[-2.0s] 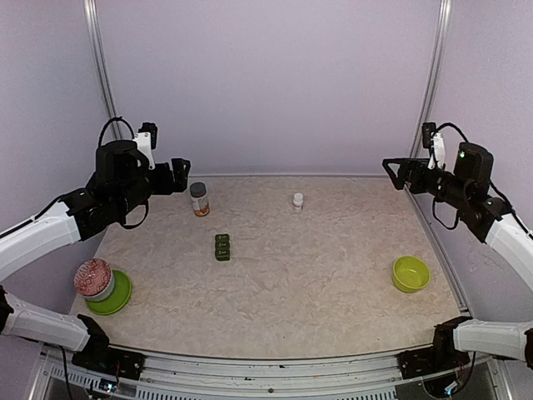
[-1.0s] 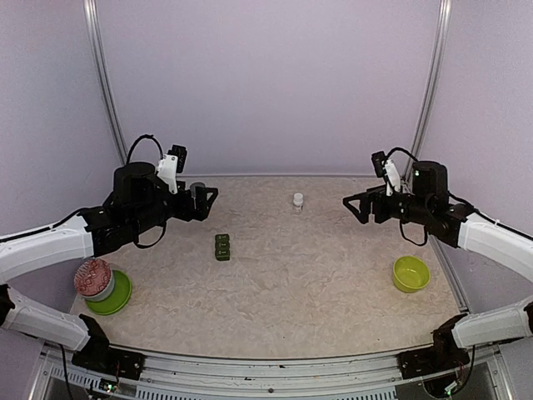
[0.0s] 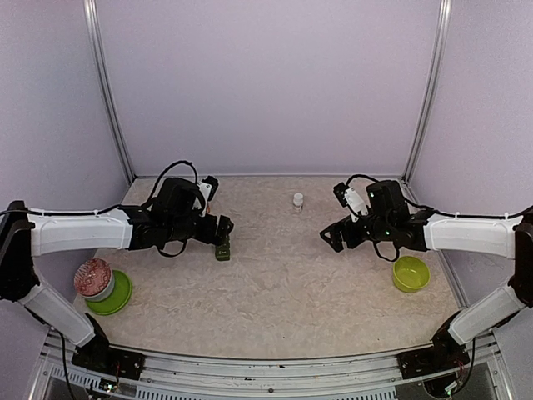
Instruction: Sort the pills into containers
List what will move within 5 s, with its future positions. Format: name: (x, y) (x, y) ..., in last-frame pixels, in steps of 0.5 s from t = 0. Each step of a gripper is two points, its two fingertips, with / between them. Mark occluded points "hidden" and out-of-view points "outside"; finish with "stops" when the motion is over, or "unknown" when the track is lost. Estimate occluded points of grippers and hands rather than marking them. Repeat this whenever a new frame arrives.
robot's left gripper: (202, 217)/(232, 227) (201, 225)/(232, 233) (200, 226)/(231, 233) (200, 226)/(231, 232) (200, 227)/(231, 232) (200, 227)/(231, 232) (200, 227)/(232, 231) (205, 240)/(236, 244) (214, 250)/(238, 252) (220, 251)/(236, 251) (235, 244)/(250, 247)
robot's right gripper: (321, 235)/(346, 221) (325, 235)/(351, 221) (329, 226)/(359, 217) (320, 219)/(349, 212) (310, 213)/(339, 205) (299, 202)/(327, 195) (292, 202)/(319, 194) (289, 202)/(316, 194) (291, 209)/(317, 201) (293, 212)/(320, 203) (289, 208)/(312, 199)

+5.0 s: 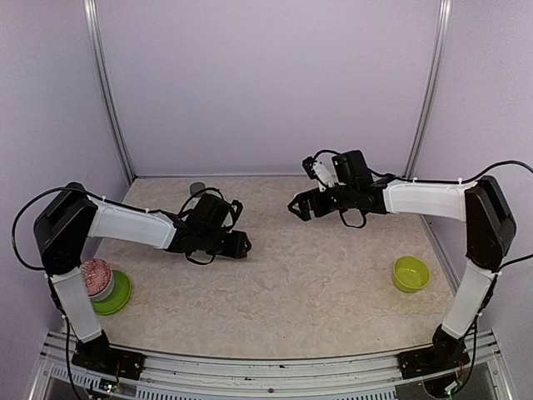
green pill organizer: hidden (240, 246) (243, 248) (247, 248) (247, 248) (248, 250) (251, 254) (258, 262) stops
robot's left gripper: (235, 244)/(249, 247) (219, 225)/(245, 228) (231, 234)/(252, 238) (233, 238)/(253, 242) (246, 221)/(266, 226) (253, 232)/(269, 238) (247, 242)/(263, 247) (246, 255)/(264, 259) (233, 244)/(253, 244) (215, 241)/(237, 239) (209, 243)/(232, 240)
robot's right gripper: (289, 208)/(313, 199) (285, 225)/(308, 213) (286, 235)/(309, 222) (287, 246)/(310, 232) (287, 250)/(310, 235) (289, 247)/(312, 232) (288, 249)/(311, 234) (286, 259)/(309, 242) (264, 273)/(283, 252) (255, 277)/(272, 256) (256, 270)/(269, 254)

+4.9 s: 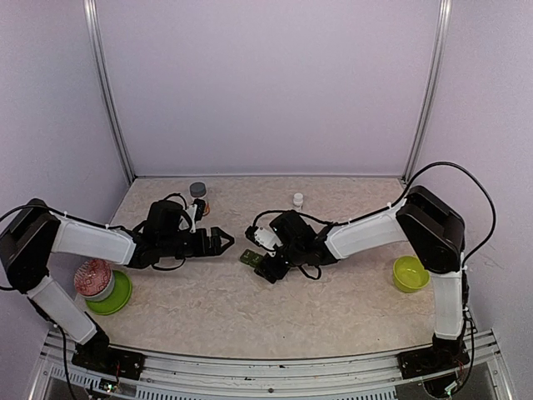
green pill organizer: (256, 261) (257, 259) (257, 259) (257, 259) (257, 258) (257, 258) (257, 258) (257, 260) (258, 250) stops
robot's left gripper: (209, 243)/(233, 240) (209, 243)/(232, 239) (216, 244)/(236, 245) (216, 249)/(235, 250) (216, 249)/(235, 251) (219, 250)/(236, 252) (220, 252)/(238, 254) (222, 254)/(239, 256) (231, 246)/(246, 245) (243, 253)/(253, 251) (248, 257)/(256, 253)
robot's right gripper: (256, 273)/(271, 255) (260, 270)/(270, 256) (260, 262)/(274, 240) (251, 268)/(264, 244) (259, 264)/(272, 245) (261, 270)/(271, 252) (260, 267)/(265, 251) (259, 269)/(262, 259) (262, 261)/(265, 249) (262, 267)/(266, 253) (258, 265)/(262, 251)

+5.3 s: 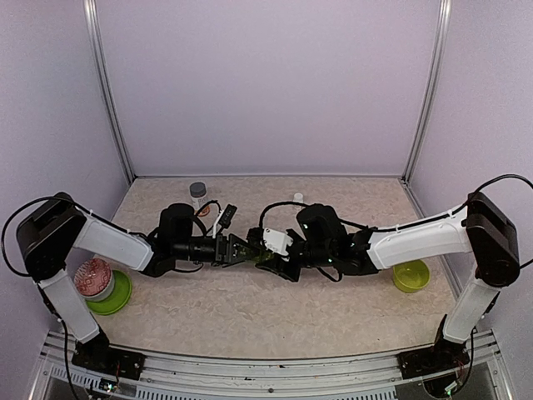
robot's right gripper: (257, 266)/(261, 252) (258, 266)/(262, 252) (256, 274)/(266, 240) (269, 271)/(280, 237) (264, 267)/(272, 239) (264, 265)/(271, 242) (266, 260)/(270, 245) (264, 267)/(270, 244) (265, 263)/(271, 243) stops

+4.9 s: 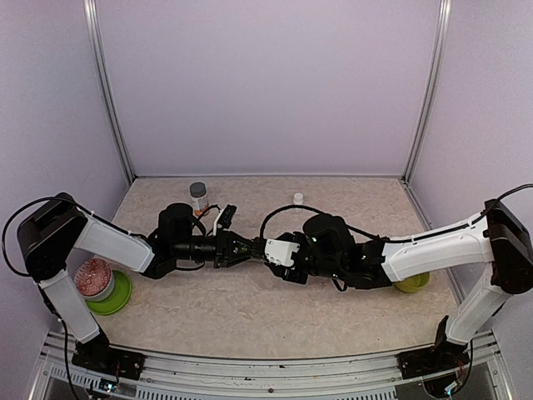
green pill organizer: (261, 250) (261, 250) (261, 250) (261, 250) (261, 249) (262, 251) (263, 253) (264, 256) (265, 257) (270, 262) (277, 266)
robot's left gripper: (257, 253)/(259, 249) (257, 253)/(259, 249) (257, 253)/(259, 250) (258, 252)/(260, 249) (258, 250)/(259, 247) (258, 253)/(260, 250) (260, 255)/(261, 252) (261, 258)/(263, 255) (262, 259)/(264, 256) (262, 263)/(265, 260) (271, 273)/(275, 269)
robot's right gripper: (267, 263)/(272, 243) (268, 262)/(273, 244) (269, 261)/(273, 246) (270, 267)/(278, 238) (274, 256)/(285, 226) (277, 236)/(294, 207) (273, 235)/(290, 208) (276, 242)/(290, 215) (275, 248)/(288, 220) (288, 216)/(311, 191) (300, 212)/(326, 190)

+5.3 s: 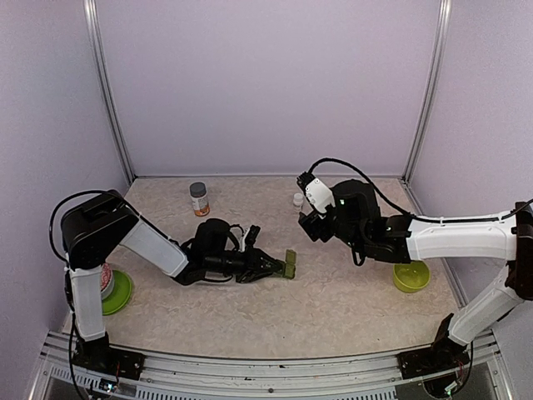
robot's left gripper: (277, 271)/(281, 267) (277, 275)/(285, 272) (272, 277)/(285, 271) (265, 269)/(279, 263) (252, 263)/(274, 255) (206, 230)/(228, 219) (173, 225)/(194, 211) (171, 225)/(192, 211) (171, 221)/(192, 207) (174, 202)/(195, 188) (179, 194)/(203, 184)
robot's right gripper: (302, 214)/(328, 192) (302, 215)/(328, 193) (302, 215)/(328, 193) (301, 218)/(329, 195) (295, 231)/(322, 205) (270, 264)/(288, 233) (259, 280)/(273, 248) (264, 279)/(277, 248) (261, 276)/(275, 245) (263, 264)/(283, 234) (291, 246)/(317, 221)

